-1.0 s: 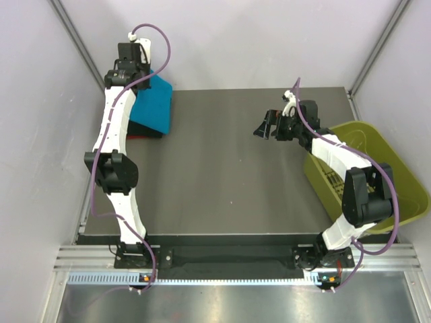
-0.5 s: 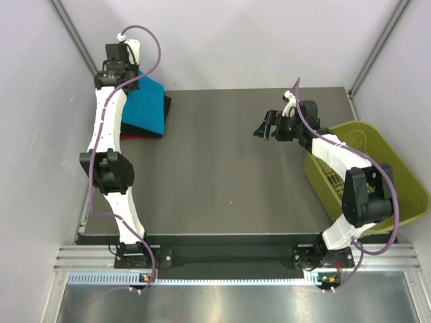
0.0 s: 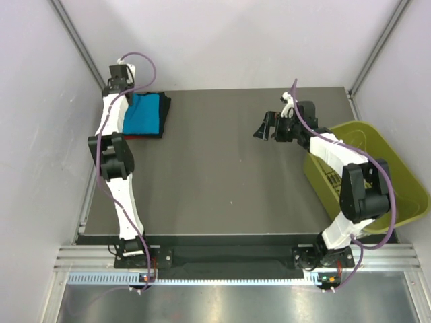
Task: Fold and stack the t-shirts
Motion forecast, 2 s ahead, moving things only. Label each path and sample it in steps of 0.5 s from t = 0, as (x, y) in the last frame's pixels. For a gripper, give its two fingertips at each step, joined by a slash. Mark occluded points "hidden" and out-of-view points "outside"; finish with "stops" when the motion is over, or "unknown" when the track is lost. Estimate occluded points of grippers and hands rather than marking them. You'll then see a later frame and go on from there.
robot's left gripper: (118, 102)/(125, 103) (109, 100)/(124, 99) (142, 111)/(154, 110) (195, 117)/(206, 117) (192, 140)/(211, 144)
robot's right gripper: (255, 135)/(271, 136) (255, 135)/(272, 136) (255, 135)/(271, 137) (259, 130)/(277, 131) (282, 142)/(304, 141)

